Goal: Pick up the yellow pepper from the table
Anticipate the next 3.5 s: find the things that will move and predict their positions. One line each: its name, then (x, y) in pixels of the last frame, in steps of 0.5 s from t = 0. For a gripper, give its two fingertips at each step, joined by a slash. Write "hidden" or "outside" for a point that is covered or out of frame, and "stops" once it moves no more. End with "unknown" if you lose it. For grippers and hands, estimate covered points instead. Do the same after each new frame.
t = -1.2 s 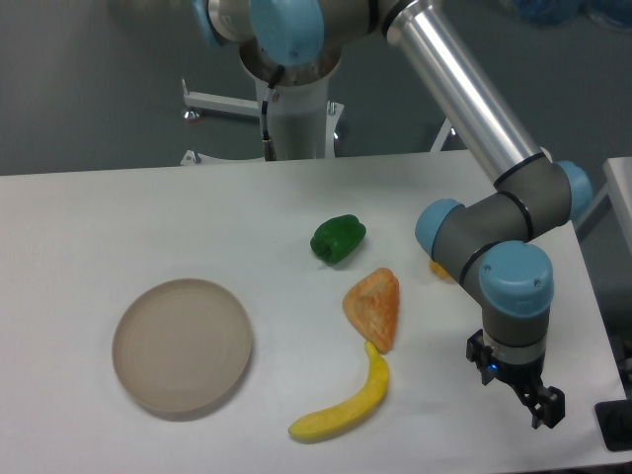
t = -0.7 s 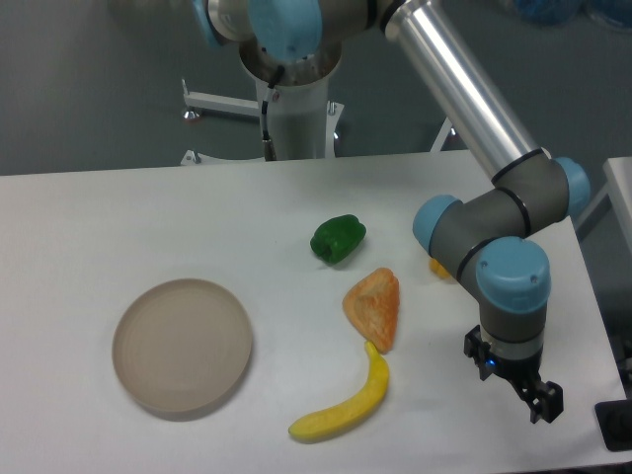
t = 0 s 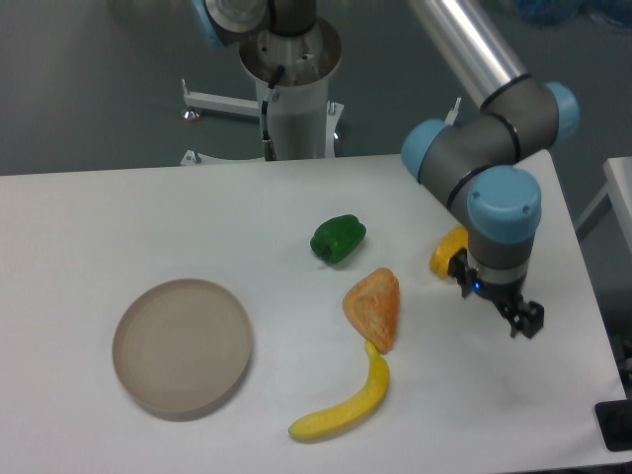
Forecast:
yellow pepper: (451, 254) (451, 254) (451, 254) (451, 254) (455, 254) (465, 261) (476, 292) (476, 309)
gripper: (513, 330)/(468, 294) (492, 276)/(452, 242) (484, 264)/(446, 230) (476, 264)/(439, 230) (469, 256)/(450, 237) (479, 254)/(464, 241) (496, 293)/(479, 279) (492, 315)/(475, 300)

